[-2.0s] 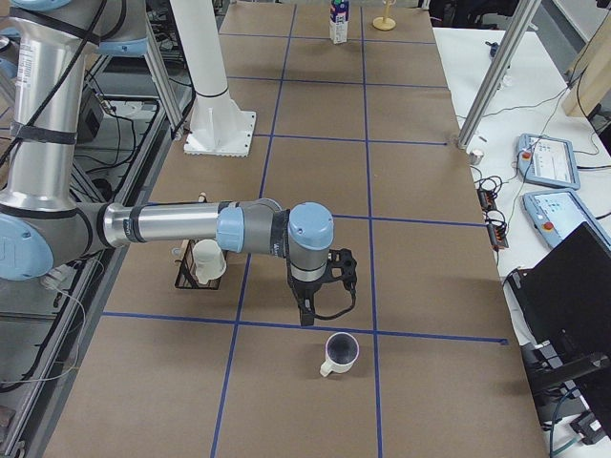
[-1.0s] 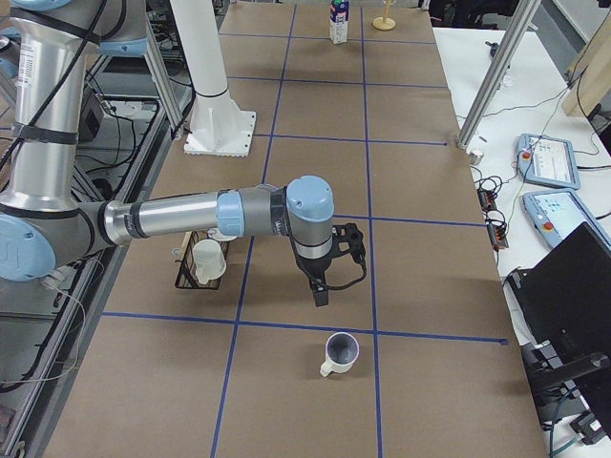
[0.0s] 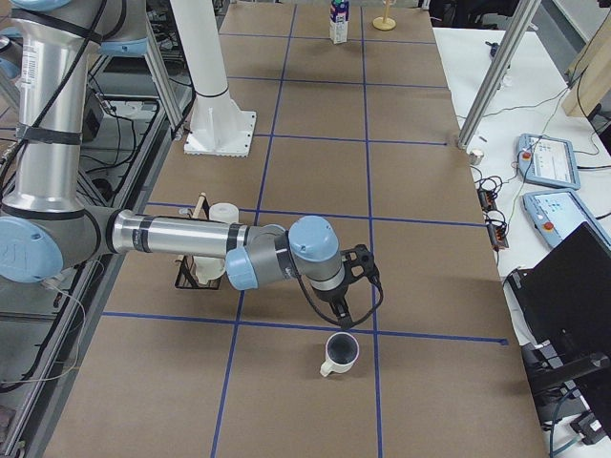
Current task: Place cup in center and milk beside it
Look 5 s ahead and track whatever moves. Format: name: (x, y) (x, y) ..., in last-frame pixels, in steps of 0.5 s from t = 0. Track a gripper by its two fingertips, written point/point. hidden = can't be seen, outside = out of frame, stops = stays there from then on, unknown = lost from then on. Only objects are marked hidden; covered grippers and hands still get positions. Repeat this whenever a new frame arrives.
white mug with dark interior: (341, 353) (341, 353) (341, 353) (345, 351) (356, 344) (370, 280) (363, 203) (342, 153) (329, 135) (324, 131) (319, 127)
left gripper: (347, 328)/(347, 320) (345, 338)/(345, 330) (344, 348)/(344, 341) (347, 349)/(347, 342) (358, 336)/(358, 330) (372, 271)/(371, 266) (365, 194)/(364, 190) (342, 144)/(342, 140) (329, 126)/(329, 122) (324, 122)/(325, 118) (319, 118)/(320, 114)

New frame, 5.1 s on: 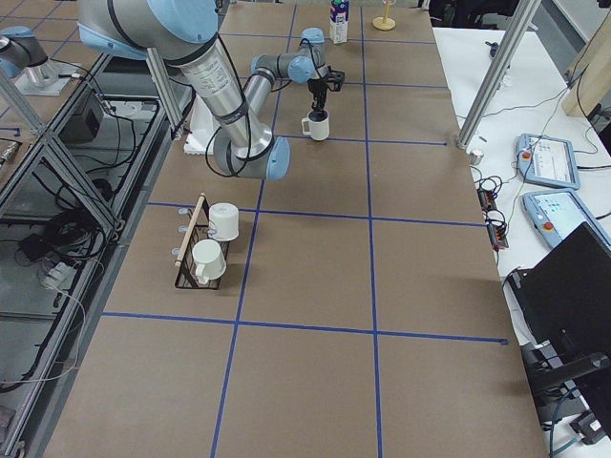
left gripper: (318, 117)/(319, 114) (324, 108)/(324, 104) (332, 120)/(331, 115) (343, 181)/(342, 174) (354, 242)/(353, 233) (356, 298)/(356, 288) (317, 331)/(318, 321) (295, 349)/(297, 339) stops

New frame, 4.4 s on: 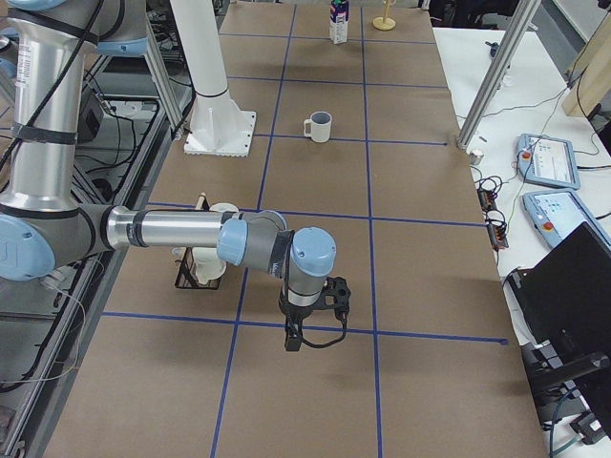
blue and white milk carton: (339, 21) (339, 21) (339, 21) (338, 20) (340, 19) (345, 18) (356, 26) (359, 56) (347, 75) (333, 92) (326, 100)
right gripper: outside outside (340, 4)/(340, 0) (339, 5)/(339, 1) (341, 5)/(341, 1) (346, 4)/(346, 1) (357, 12)/(357, 7) (360, 41)/(360, 36) (348, 59)/(348, 55) (334, 77)/(334, 72) (327, 84)/(327, 79)

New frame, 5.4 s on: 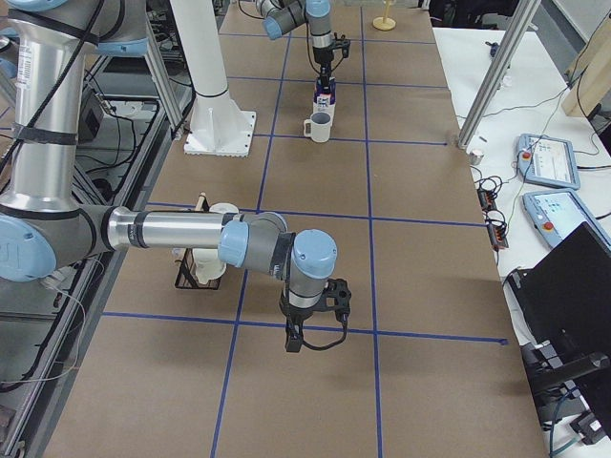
left gripper: (293, 352)/(295, 343) (293, 352)/(295, 343) (292, 353)/(294, 343) (292, 353)/(294, 343) (303, 360)/(304, 350) (315, 369)/(315, 358) (320, 372)/(320, 361) stops
right gripper: (325, 86)/(325, 80) (336, 62)/(336, 57) (348, 39)/(348, 34) (360, 15)/(360, 11) outside outside outside outside outside outside outside

